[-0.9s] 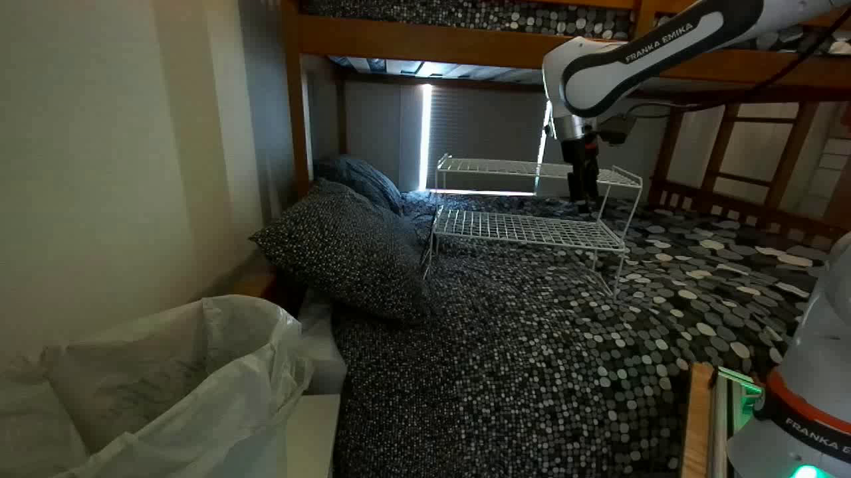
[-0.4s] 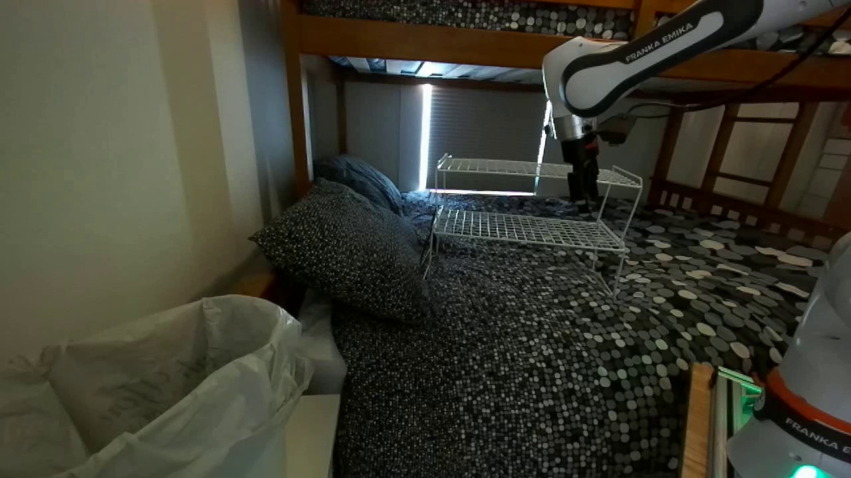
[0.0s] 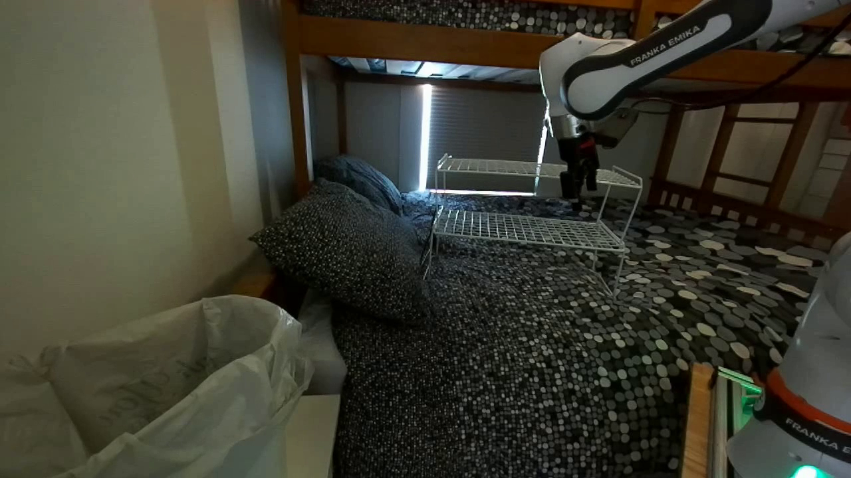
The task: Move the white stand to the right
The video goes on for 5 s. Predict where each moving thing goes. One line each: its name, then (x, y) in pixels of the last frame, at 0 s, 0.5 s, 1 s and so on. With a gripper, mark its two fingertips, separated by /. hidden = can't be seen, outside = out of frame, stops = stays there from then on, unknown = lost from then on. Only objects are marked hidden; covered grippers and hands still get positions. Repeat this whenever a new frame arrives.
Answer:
gripper: (592, 190)/(579, 209) (584, 180)/(567, 207) (566, 160)/(553, 192) (552, 148)/(542, 180) (550, 148)/(540, 180) (548, 154)/(540, 185) (546, 158)/(539, 187) (541, 167)/(538, 179) (540, 168)/(539, 171) (540, 164)/(539, 166) (540, 161)/(539, 163)

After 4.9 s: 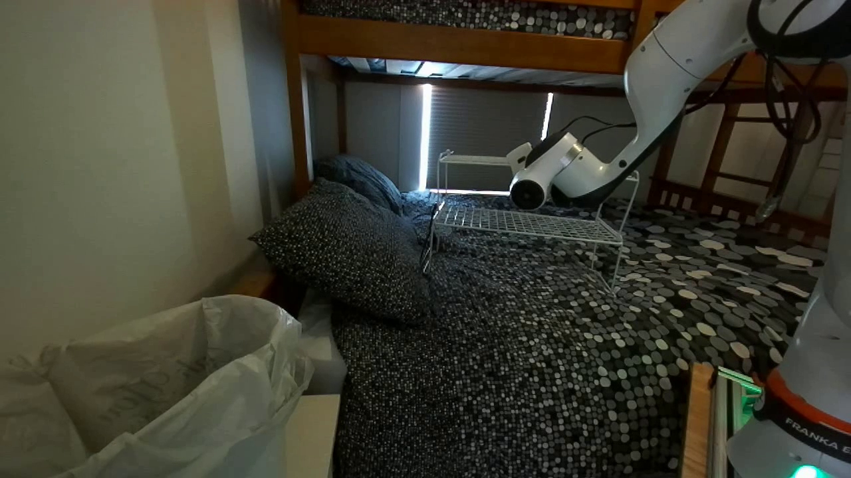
white wire stand: (529, 214) (534, 208) (543, 204) (569, 201) (595, 204) (609, 210) (610, 216) stops
gripper: (540, 161)/(539, 164) (542, 156)/(541, 158) (553, 149)/(552, 152) (573, 145)/(573, 147) (601, 143)/(601, 145) (620, 152)/(620, 154) (615, 146)/(613, 159) (592, 136)/(588, 164) (573, 148)/(566, 176) (562, 137)/(551, 163) (549, 144)/(539, 165)

